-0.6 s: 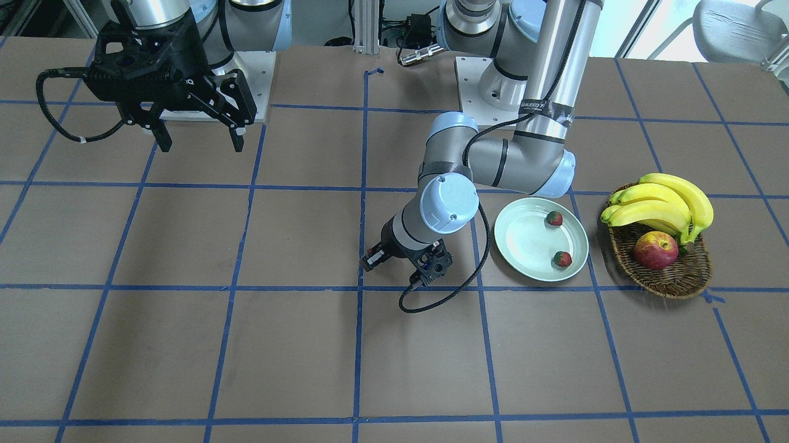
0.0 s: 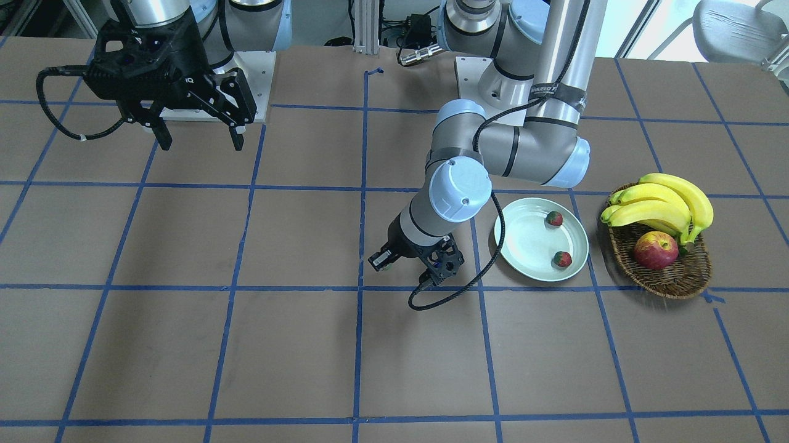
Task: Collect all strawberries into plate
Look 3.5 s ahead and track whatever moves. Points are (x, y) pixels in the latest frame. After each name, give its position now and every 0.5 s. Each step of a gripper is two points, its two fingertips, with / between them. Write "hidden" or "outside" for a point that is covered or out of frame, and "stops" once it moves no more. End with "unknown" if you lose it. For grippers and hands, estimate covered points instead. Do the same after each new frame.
robot's left gripper: (387, 257)/(377, 264) (458, 264)/(447, 271) (536, 246)/(522, 251) (552, 238)/(536, 242) (587, 240)/(544, 251) (610, 217)/(558, 227) (576, 164)/(516, 164) (570, 155)/(511, 154)

